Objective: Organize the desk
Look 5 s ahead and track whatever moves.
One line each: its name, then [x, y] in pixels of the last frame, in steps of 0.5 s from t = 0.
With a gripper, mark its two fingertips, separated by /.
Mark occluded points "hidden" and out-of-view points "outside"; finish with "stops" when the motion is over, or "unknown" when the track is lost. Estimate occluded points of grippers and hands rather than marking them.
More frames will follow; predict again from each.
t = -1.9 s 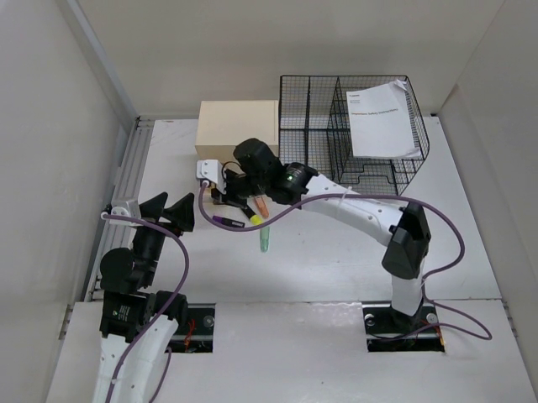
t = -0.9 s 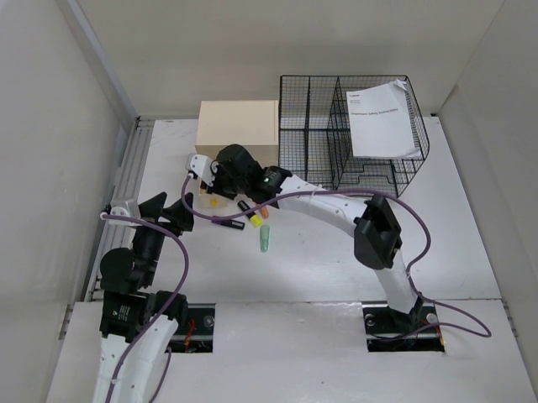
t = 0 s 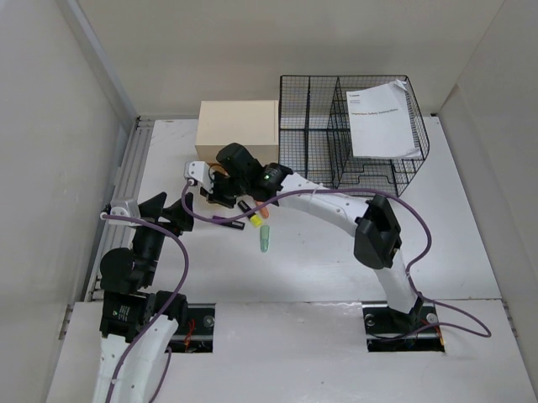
small drawer with yellow knob: [214, 188] [215, 186] [215, 186] [215, 186] hidden hidden hidden [215, 160] stops
robot's left gripper: [165, 192]/[190, 192] [165, 193]/[190, 193] [164, 193]/[189, 193] [164, 193]/[189, 193] [164, 193]/[189, 193] [163, 193]/[188, 193] [162, 193]/[187, 192] [184, 187]/[188, 186] [230, 191]/[236, 186] [245, 175]/[252, 168] [246, 174]/[254, 166]
robot's right gripper: [208, 201]/[208, 201] [214, 181]/[214, 181] [210, 189]/[210, 189] [206, 200]/[206, 200] [210, 196]/[210, 196] [221, 174]/[221, 174] [222, 178]/[222, 178] [257, 180]/[257, 178] [305, 146]/[309, 139] stops

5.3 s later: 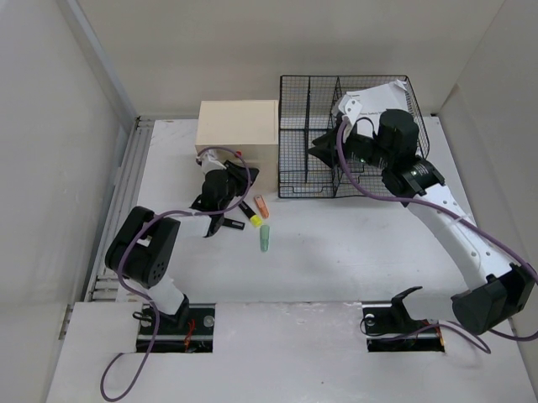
drawer with blue knob: [252, 160] [252, 169] [251, 177] stops
robot's left gripper: [253, 172]/[256, 169] [252, 185]/[255, 182] [244, 203]/[259, 190] [240, 200]/[242, 199] [192, 183]/[200, 184] [154, 200]/[170, 198] stops
robot's right gripper: [307, 149]/[311, 142] [307, 149]/[311, 143] [305, 153]/[309, 145] [294, 199]/[292, 186] [270, 239]/[265, 231] [231, 231]/[230, 225] [226, 239]/[225, 229] [223, 231]/[225, 219] [227, 220]/[227, 220] [234, 210]/[234, 210] [232, 210]/[232, 210]

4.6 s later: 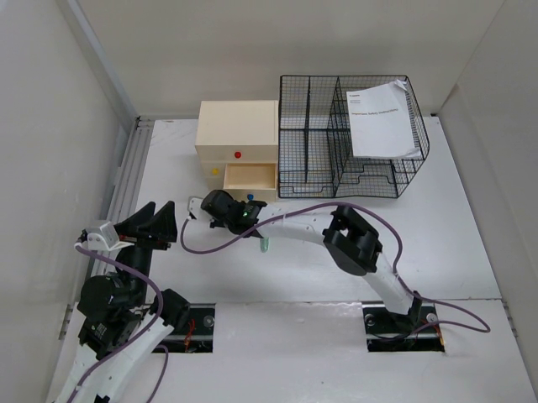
robot's right gripper: [233, 209]/[233, 209] [233, 211]/[233, 211] [224, 224]/[224, 224] [226, 220]/[226, 220] [229, 219]/[229, 219] [225, 227]/[225, 227] [225, 227]/[226, 225] [213, 246]/[216, 231] [219, 253]/[223, 235] [219, 253]/[223, 237] [219, 252]/[221, 246]

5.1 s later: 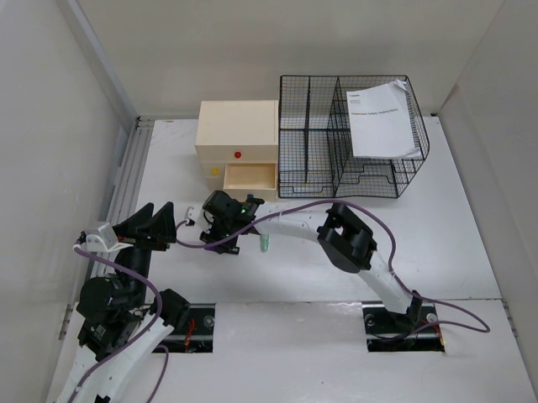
purple-capped black highlighter: [222, 249] [223, 221] hidden hidden hidden [257, 183] stops
robot's left gripper: [151, 202]/[169, 201] [151, 202]/[168, 201] [150, 202]/[168, 201] [150, 202]/[168, 201] [158, 200]/[175, 199] [185, 201]/[191, 201] [176, 204]/[182, 204] stops
robot's right gripper: [219, 252]/[221, 246] [220, 229]/[221, 222] [229, 185]/[232, 178] [248, 166]/[252, 158] [246, 169]/[252, 158] [258, 156]/[258, 155] [264, 236]/[270, 208] [263, 222]/[263, 222] [253, 209]/[253, 209] stops

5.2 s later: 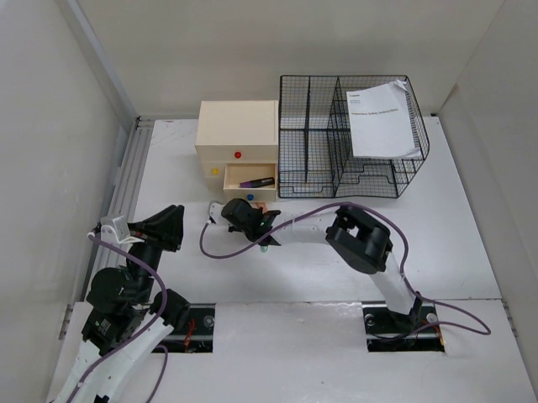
yellow-capped black highlighter: hidden hidden hidden hidden [230, 226] [231, 228] hidden [227, 237] [231, 224] hidden hidden
robot's right gripper: [251, 213]/[251, 213] [247, 212]/[247, 212] [237, 212]/[237, 212] [231, 222]/[231, 222] [226, 229]/[227, 215] [232, 234]/[233, 220] [230, 240]/[231, 226] [232, 242]/[232, 235] [237, 238]/[238, 231] [234, 196]/[236, 187] [253, 180]/[257, 170]

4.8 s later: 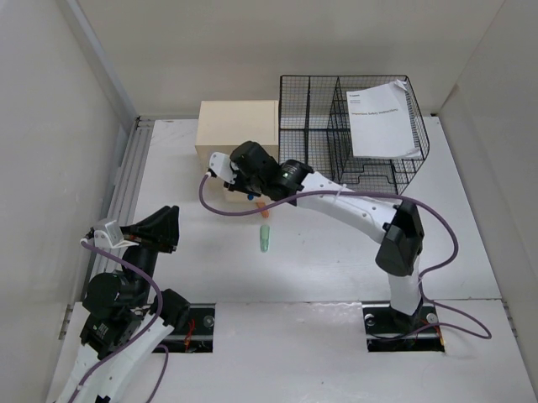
drawer with blue knob: [250, 181] [250, 181] [250, 181] [249, 183] [249, 183] [250, 178] [251, 166] [252, 160] stops
robot's left gripper: [167, 206]/[175, 205] [168, 206]/[175, 205] [167, 206]/[175, 205] [168, 206]/[175, 205] [168, 206]/[175, 205] [168, 206]/[175, 205] [167, 206]/[175, 205] [167, 206]/[175, 205] [203, 206]/[216, 202] [238, 198]/[244, 194] [233, 193]/[239, 185]
robot's right gripper: [247, 182]/[249, 174] [255, 174]/[255, 174] [251, 189]/[251, 189] [249, 190]/[249, 190] [247, 192]/[247, 192] [246, 202]/[246, 202] [258, 184]/[258, 184] [265, 172]/[265, 172] [251, 172]/[260, 145] [297, 125]/[297, 125] [302, 124]/[302, 124]

